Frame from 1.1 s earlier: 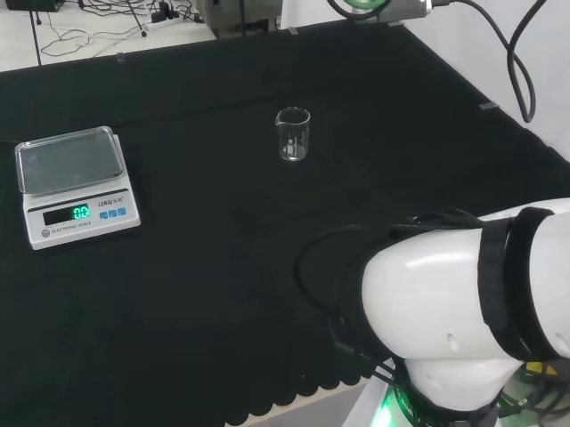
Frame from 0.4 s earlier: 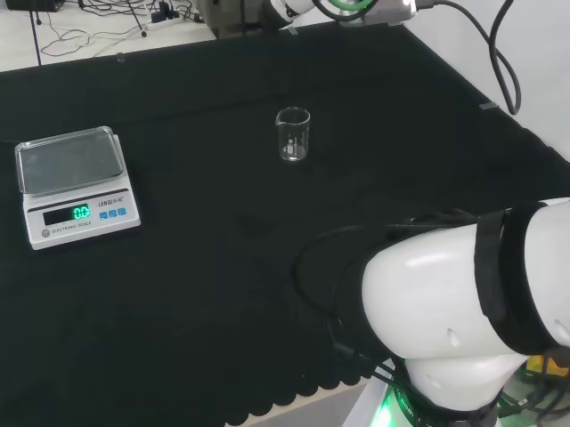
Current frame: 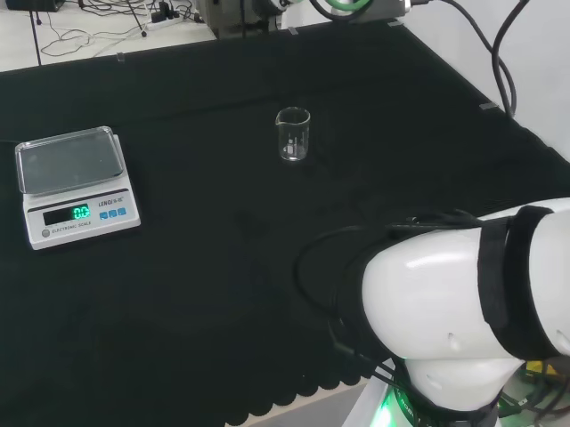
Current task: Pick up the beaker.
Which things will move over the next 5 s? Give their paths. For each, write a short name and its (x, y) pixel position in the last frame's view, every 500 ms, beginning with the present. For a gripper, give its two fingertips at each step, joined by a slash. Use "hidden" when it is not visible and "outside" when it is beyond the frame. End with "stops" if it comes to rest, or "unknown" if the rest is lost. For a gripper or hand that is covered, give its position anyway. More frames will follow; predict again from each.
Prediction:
robot gripper: (258, 12)/(307, 11) (249, 42)/(302, 42) (240, 72)/(297, 73) (239, 99)/(297, 101) (257, 114)/(312, 118) (266, 126)/(318, 129) (269, 137)/(318, 139) (275, 146)/(311, 144) (276, 144)/(308, 142) (276, 142)/(305, 140) (276, 141)/(304, 139)

